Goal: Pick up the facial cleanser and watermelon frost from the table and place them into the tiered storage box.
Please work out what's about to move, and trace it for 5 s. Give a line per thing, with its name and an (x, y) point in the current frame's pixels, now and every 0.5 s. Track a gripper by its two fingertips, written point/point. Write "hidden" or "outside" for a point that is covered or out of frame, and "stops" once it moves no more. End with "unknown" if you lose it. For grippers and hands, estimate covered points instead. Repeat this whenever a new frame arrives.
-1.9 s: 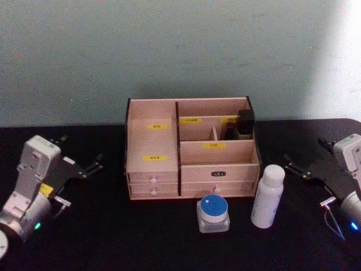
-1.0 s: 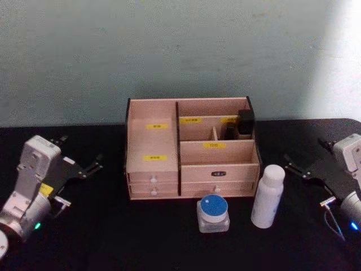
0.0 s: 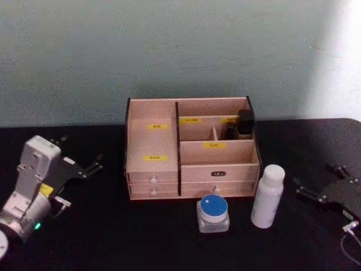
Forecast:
white bottle: (268, 197) (268, 197) (268, 197) (268, 197) (268, 197) (268, 197) (267, 190) (256, 160) (245, 129) (233, 105) (218, 105)
robot's right gripper: (296, 179)/(328, 163) (278, 205)/(305, 184) (265, 196)/(292, 175) (255, 192)/(282, 174) (254, 193)/(280, 175) (257, 190)/(277, 176) (260, 189)/(275, 178) (265, 164)/(281, 151) (245, 121)/(261, 108) (222, 96)/(239, 84) (207, 97)/(223, 87)

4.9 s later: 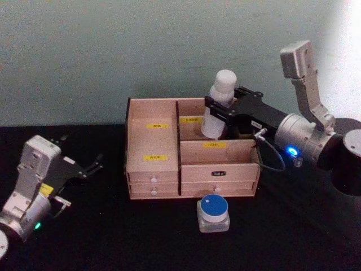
white bottle: (219, 104) (214, 106) (209, 107) (208, 106) (208, 110) (207, 117) (206, 122) (204, 125) (200, 124) stops
robot's right gripper: (209, 97)/(225, 87) (204, 99)/(219, 89) (200, 100)/(215, 90) (198, 97)/(214, 88) (198, 102)/(213, 93) (197, 110)/(213, 102) (197, 115)/(212, 106) (196, 116)/(214, 105) (193, 118)/(218, 103) (199, 112)/(224, 96) (213, 147)/(236, 125)

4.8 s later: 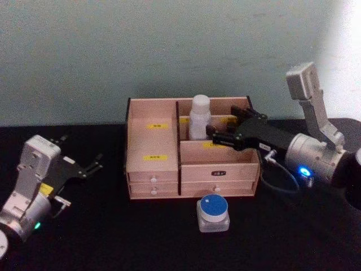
clear jar with blue lid: (213, 214) (213, 214) (213, 214) (213, 214) (213, 214) (213, 214) (213, 214) (213, 214) (213, 214) (213, 211) (206, 199)
robot's right gripper: (209, 126)/(233, 107) (217, 183)/(235, 156) (216, 213)/(233, 184) (214, 221)/(231, 193) (210, 221)/(227, 193) (206, 216)/(223, 189) (204, 216)/(221, 189) (205, 217)/(222, 190) (206, 214)/(220, 193) (207, 212)/(219, 193) (202, 203)/(214, 182)

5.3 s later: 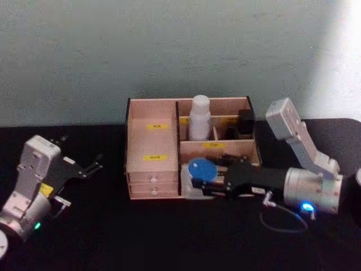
clear jar with blue lid: (199, 180) (183, 147) (167, 129) (160, 126) (158, 132) (159, 139) stops
robot's right gripper: (195, 181)/(208, 161) (178, 146)/(192, 128) (161, 128)/(176, 111) (153, 124)/(167, 108) (149, 129)/(164, 114) (151, 137)/(165, 122) (151, 137)/(165, 123) (149, 141)/(169, 121) (149, 130)/(169, 110) (164, 91)/(186, 70) (220, 66)/(248, 51)

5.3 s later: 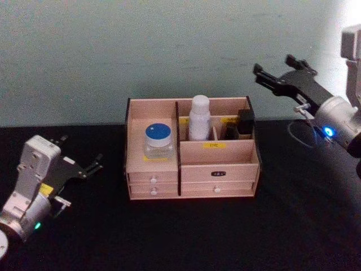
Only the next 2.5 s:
robot's right gripper: (258, 66)/(290, 57) (281, 100)/(314, 96) (272, 127)/(304, 123) (267, 130)/(298, 125) stops

